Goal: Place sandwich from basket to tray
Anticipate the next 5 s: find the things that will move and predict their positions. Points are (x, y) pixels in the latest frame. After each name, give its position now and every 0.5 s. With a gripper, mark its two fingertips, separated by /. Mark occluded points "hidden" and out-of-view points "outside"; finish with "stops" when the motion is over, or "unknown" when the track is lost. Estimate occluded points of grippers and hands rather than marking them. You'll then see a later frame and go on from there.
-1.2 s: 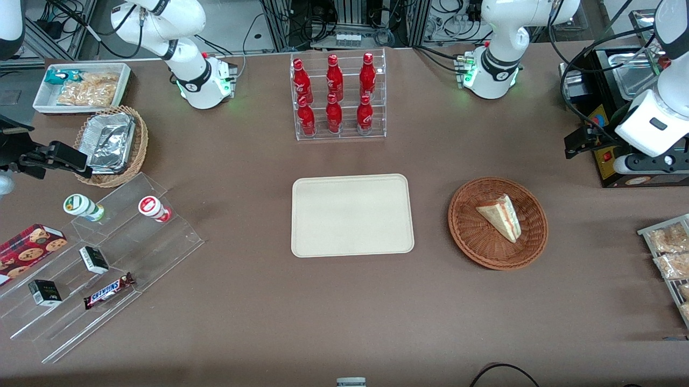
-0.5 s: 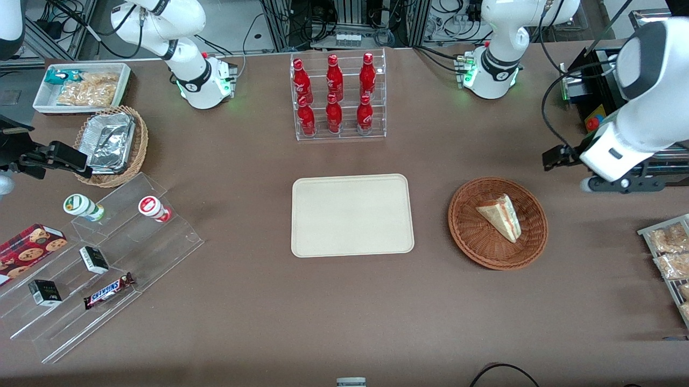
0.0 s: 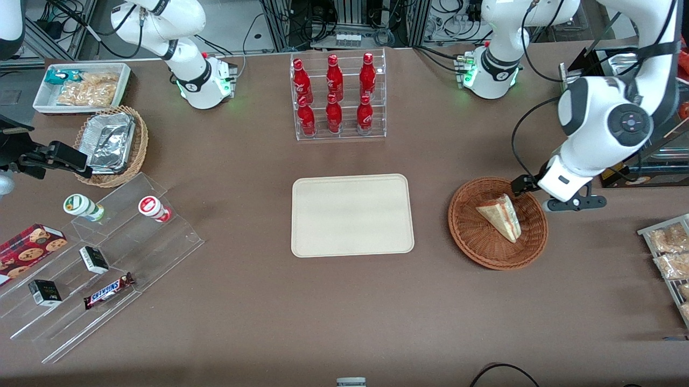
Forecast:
wrapped triangular sandwich: (501, 217) (501, 217) (501, 217) (501, 217) (505, 210) (460, 223) (409, 217) (358, 211) (353, 216) stops
gripper: (516, 194)/(549, 191) (503, 208)/(525, 191) (499, 216)/(515, 195) (492, 220)/(504, 205) (503, 203)/(508, 199) (459, 210)/(464, 209) (397, 209)/(401, 209) (357, 200)/(362, 200) (352, 207)/(356, 206) (346, 209)/(356, 207) (334, 206)/(363, 201)

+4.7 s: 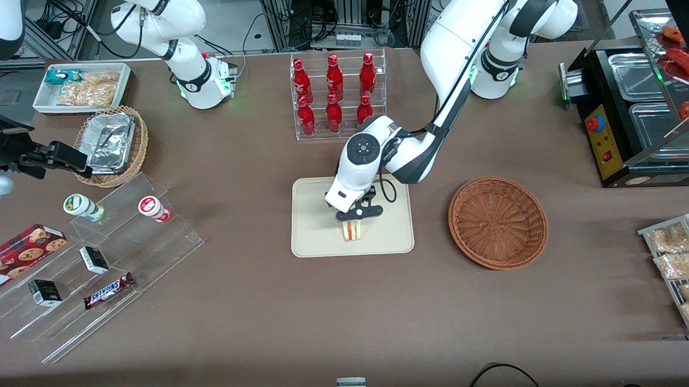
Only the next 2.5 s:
gripper: (338, 207)/(356, 204) (345, 205)/(376, 201) (408, 208)/(441, 200) (461, 199)/(495, 192) (517, 167)/(553, 165) (564, 138)/(608, 139)

